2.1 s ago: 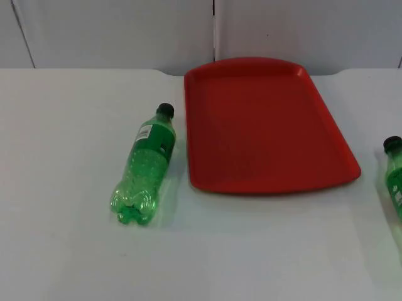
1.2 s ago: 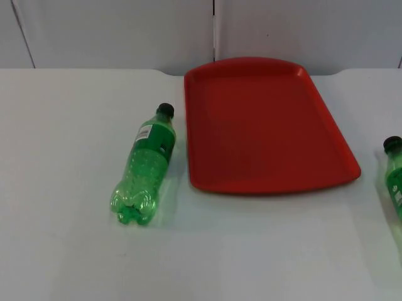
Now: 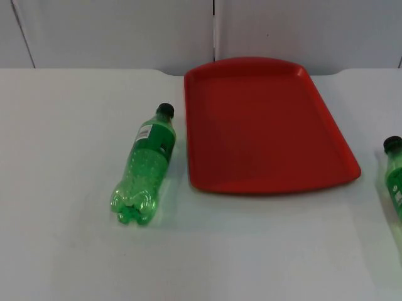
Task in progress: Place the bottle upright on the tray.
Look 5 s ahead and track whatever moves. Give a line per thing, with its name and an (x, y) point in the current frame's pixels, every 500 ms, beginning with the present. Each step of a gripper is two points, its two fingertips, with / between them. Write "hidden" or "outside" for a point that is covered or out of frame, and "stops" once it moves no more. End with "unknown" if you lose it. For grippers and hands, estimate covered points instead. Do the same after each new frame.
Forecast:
green plastic bottle: (145, 166) (145, 166) (145, 166) (145, 166) (145, 166) (145, 166) (145, 166) (145, 166) (145, 166) (145, 166) (142, 153)
left gripper: outside outside outside (3, 45)/(52, 47) (48, 68)/(123, 75) (94, 96)/(162, 104) (113, 120)/(176, 125) (125, 134)/(184, 137) (121, 150)/(179, 154) (124, 155)/(178, 157) (132, 140)/(171, 149)

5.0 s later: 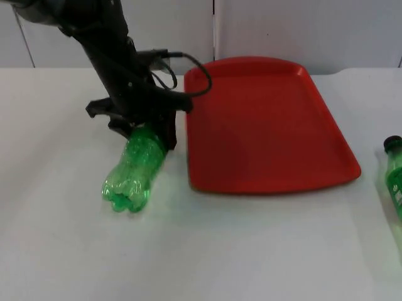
green plastic bottle: (142, 153) (166, 43) (187, 2) hidden (225, 9) (258, 25) (256, 33) (255, 42) (255, 50) (257, 53) (254, 53)
left gripper: (132, 140)/(171, 149) (146, 23)/(190, 26) outside outside outside (278, 0)/(293, 5) (274, 9)/(290, 17) (271, 17)/(287, 28) (269, 25)/(285, 39) (271, 29)/(286, 43) (268, 28)/(283, 42)

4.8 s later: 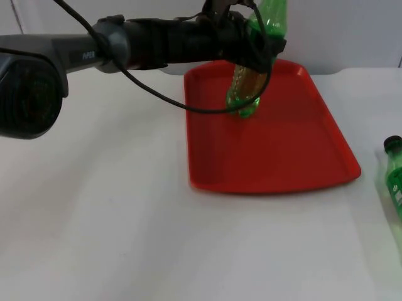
green plastic bottle: (256, 53) (250, 53) (240, 53) (233, 57) (226, 60) (221, 61) stops
left gripper: (271, 29)/(286, 43) (264, 28)/(279, 41) (252, 26)/(268, 40) (239, 29)/(266, 59) (224, 32)/(254, 71) (203, 39)/(224, 75) (178, 48)/(189, 79) outside outside outside outside

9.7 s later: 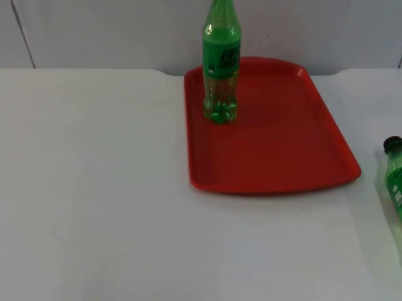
right gripper: outside outside outside outside outside outside (387, 178)/(401, 176) (374, 185)/(401, 183) (388, 189)/(401, 187) outside outside

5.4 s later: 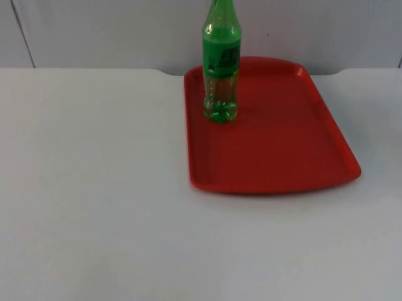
green plastic bottle: hidden hidden hidden hidden hidden hidden (342, 8) (360, 2) (328, 2) hidden hidden

